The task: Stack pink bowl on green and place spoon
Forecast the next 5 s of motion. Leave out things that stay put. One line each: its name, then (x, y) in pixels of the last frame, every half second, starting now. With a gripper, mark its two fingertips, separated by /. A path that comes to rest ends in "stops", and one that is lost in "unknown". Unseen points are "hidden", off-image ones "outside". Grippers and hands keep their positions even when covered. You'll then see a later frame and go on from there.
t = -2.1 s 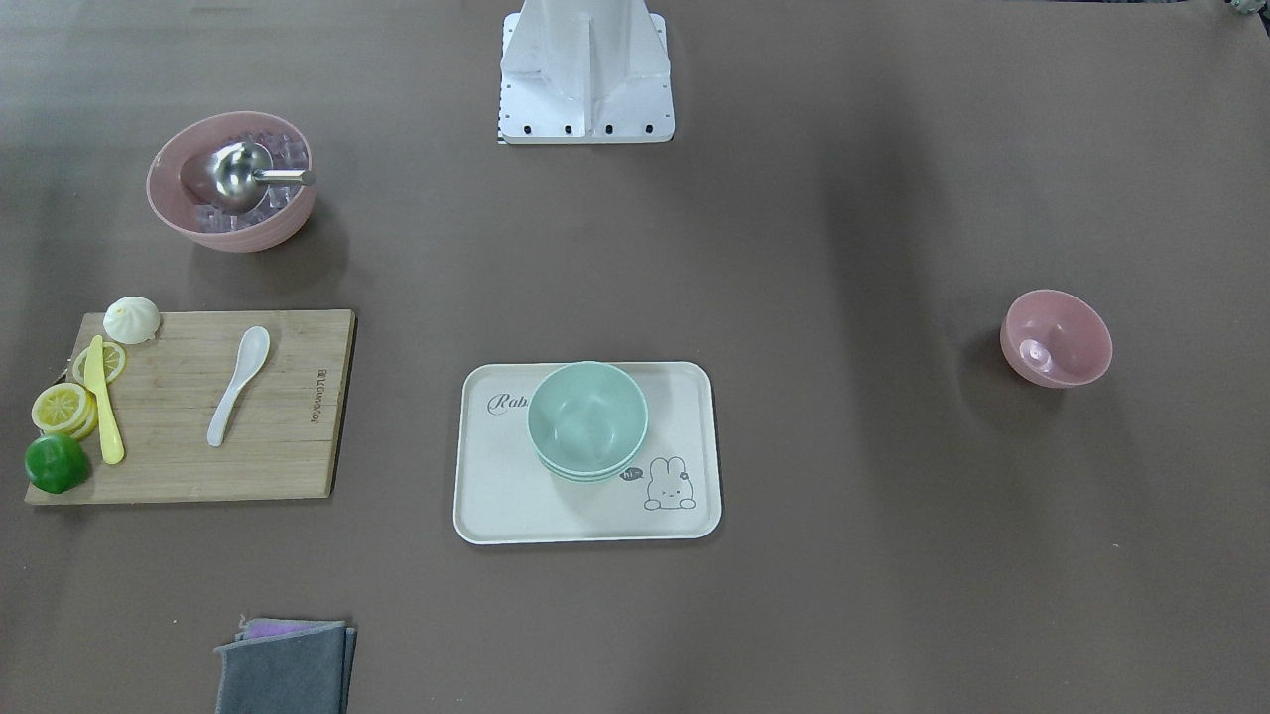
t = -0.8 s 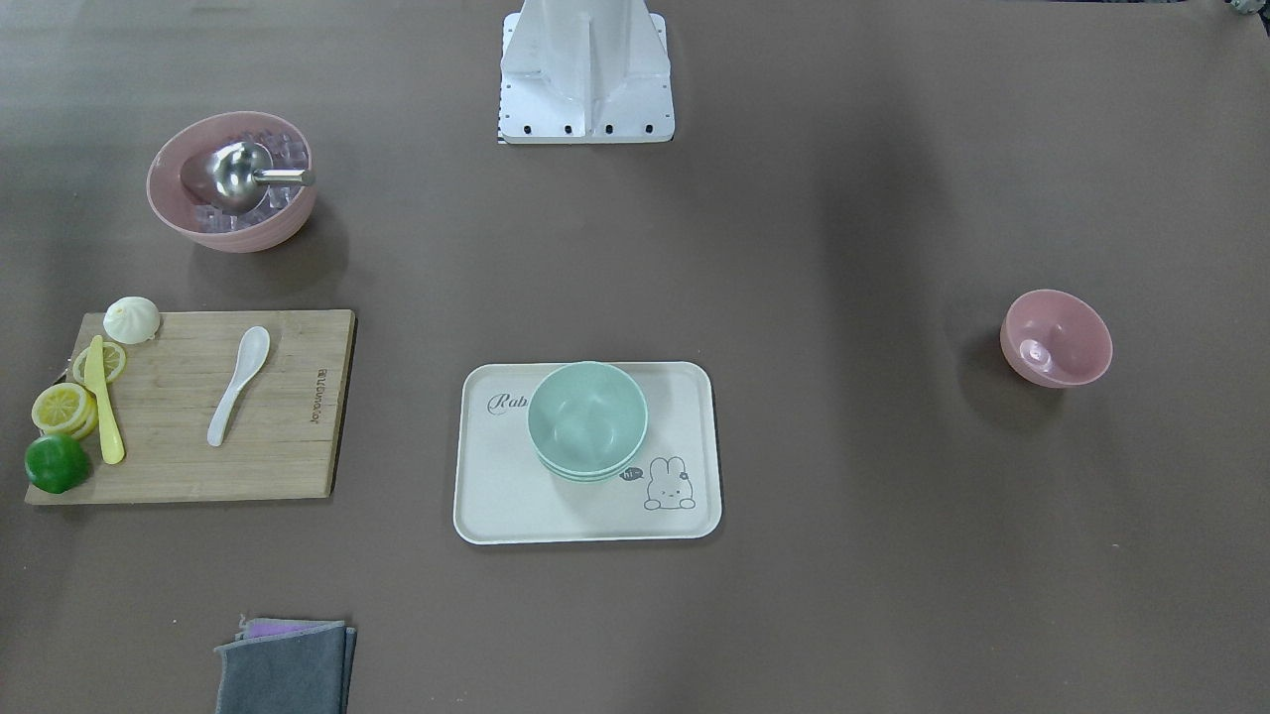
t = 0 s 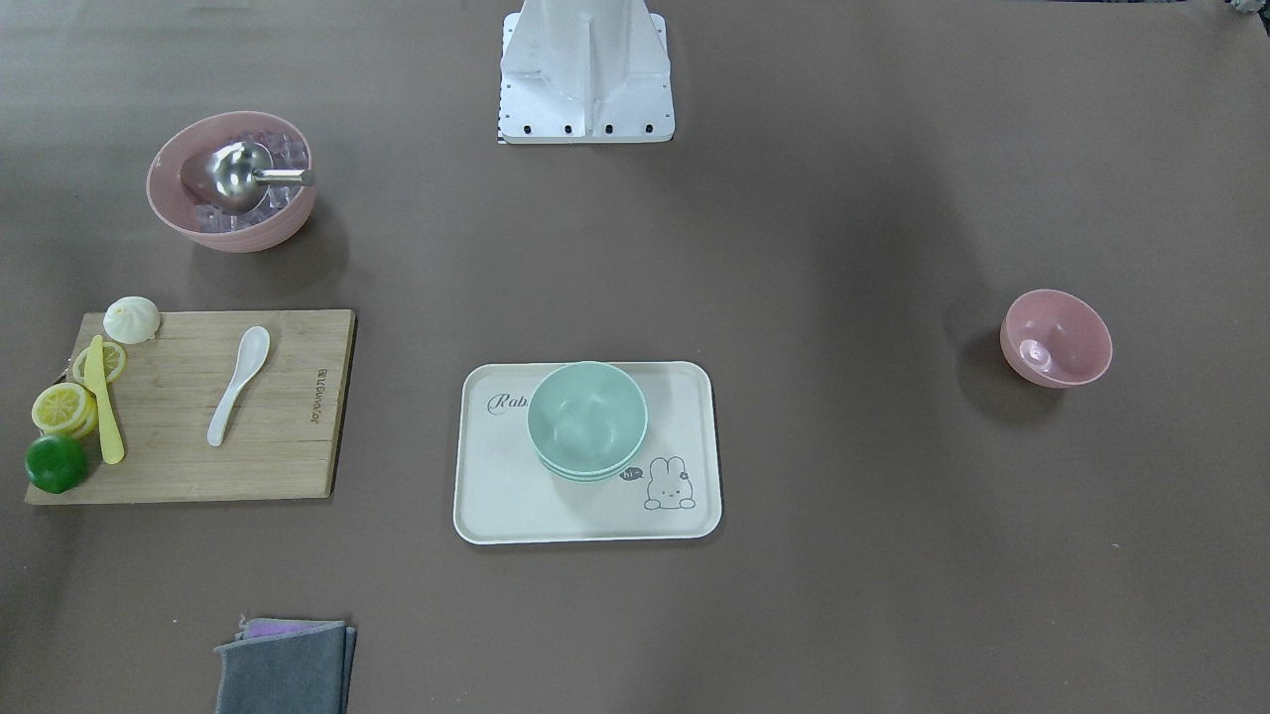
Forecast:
small pink bowl: (1056, 339) (1056, 339) (1056, 339) (1056, 339) (1056, 339) (1046, 339) (1034, 338) (983, 343) (843, 362) (703, 380) (596, 396)
robot's left gripper: outside outside outside/(1255, 316) (1224, 353)/(1152, 337) (1166, 363)/(1103, 348) (1126, 364)/(1093, 355) (1099, 359)/(1094, 357) (1062, 359)/(1060, 358) (924, 373)/(921, 373) (718, 368)/(715, 368) (658, 401)/(655, 401)
robot's right gripper: outside outside outside (26, 301)/outside stops

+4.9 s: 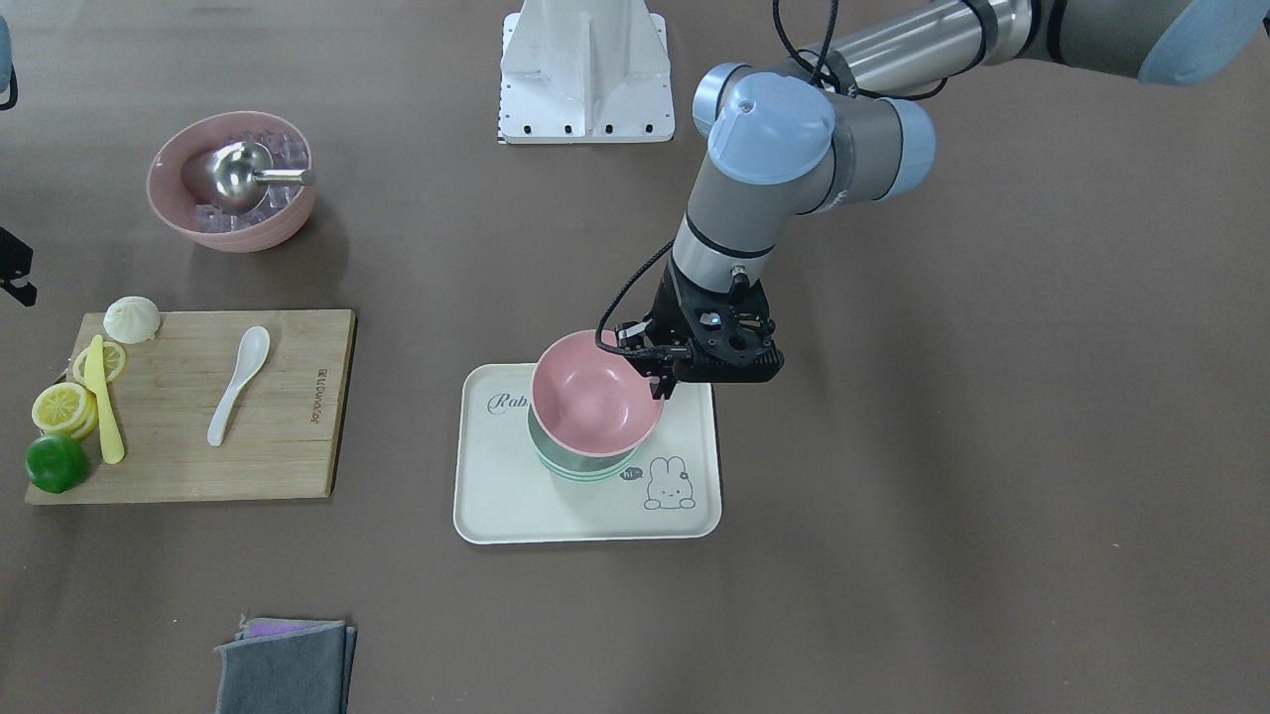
robot's left gripper: (662, 393)/(659, 393) (654, 411)/(651, 411) (649, 408)/(646, 408) (646, 403)/(643, 403) (646, 404)/(644, 404) (650, 411)/(647, 411) (651, 412)/(648, 412) (674, 408)/(626, 409) (796, 378)/(717, 367) (1096, 335)/(1007, 311) outside
robot's right gripper: (30, 299)/outside (30, 298)/outside (30, 298)/outside (30, 298)/outside (30, 298)/outside (30, 299)/outside (30, 299)/outside (30, 299)/outside (43, 303)/outside (126, 326)/(34, 328) (212, 342)/(126, 339)

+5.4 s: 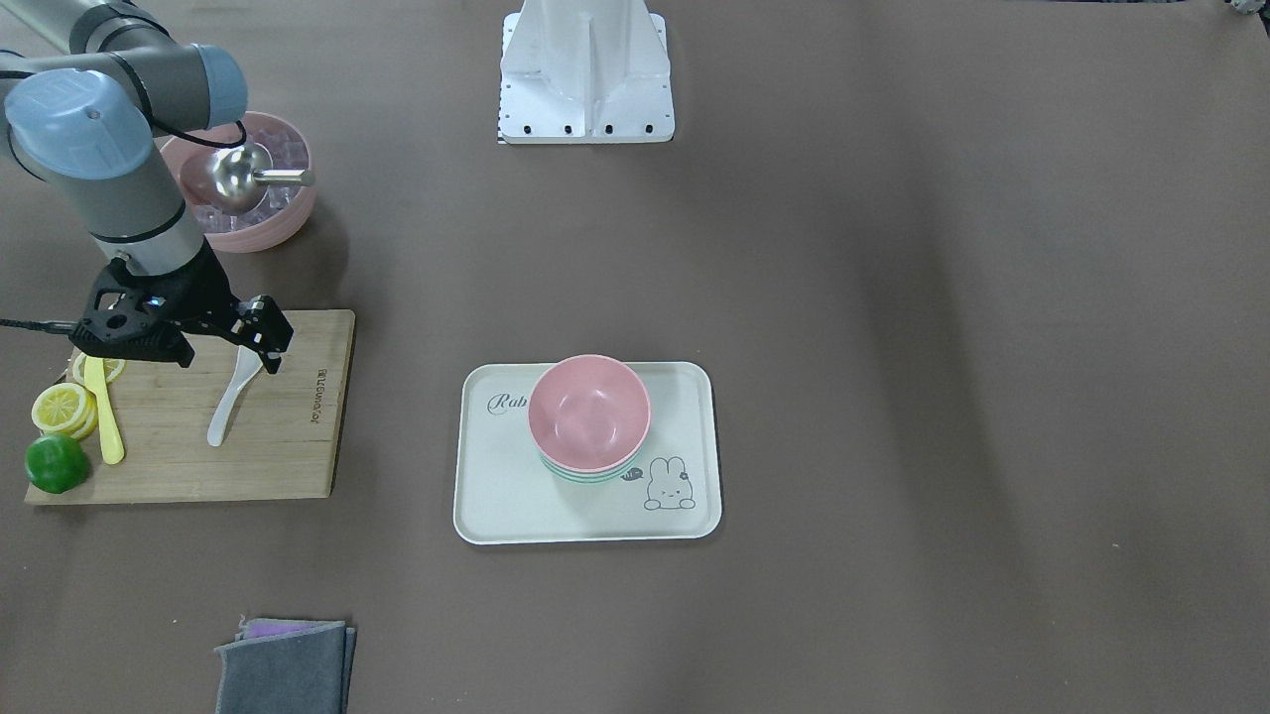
white spoon: (240, 381) (240, 381) (240, 381) (240, 381) (240, 381) (240, 381) (240, 381) (245, 379) (272, 380) (385, 394) (498, 408)
robot's right gripper: (274, 372)/(194, 365) (277, 399)/(202, 389) (260, 420)/(195, 409) (241, 422)/(201, 414) (239, 422)/(198, 414) (240, 423)/(200, 415) (238, 424)/(202, 416) (231, 423)/(217, 420) (252, 420)/(237, 418) (362, 423)/(347, 421) (490, 442)/(474, 439)

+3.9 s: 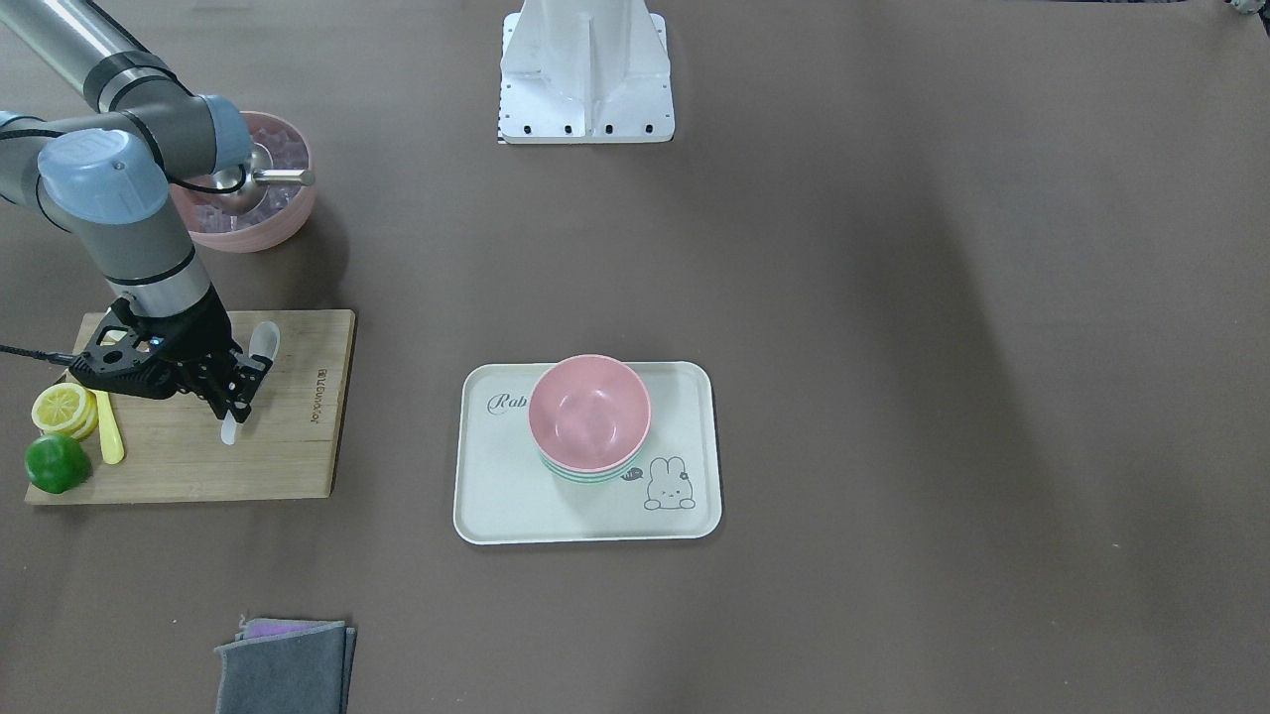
white spoon: (250, 377) (363, 391) (476, 405) (568, 416) (579, 415) (582, 422) (578, 436) stops
robot's right gripper: (243, 420)/(229, 418) (336, 424)/(321, 423) (465, 433)/(449, 430) (572, 460)/(557, 454) (583, 453)/(569, 447) (574, 463)/(553, 454) (588, 476)/(512, 444) (477, 485)/(389, 466) (234, 452)/(131, 453) outside outside

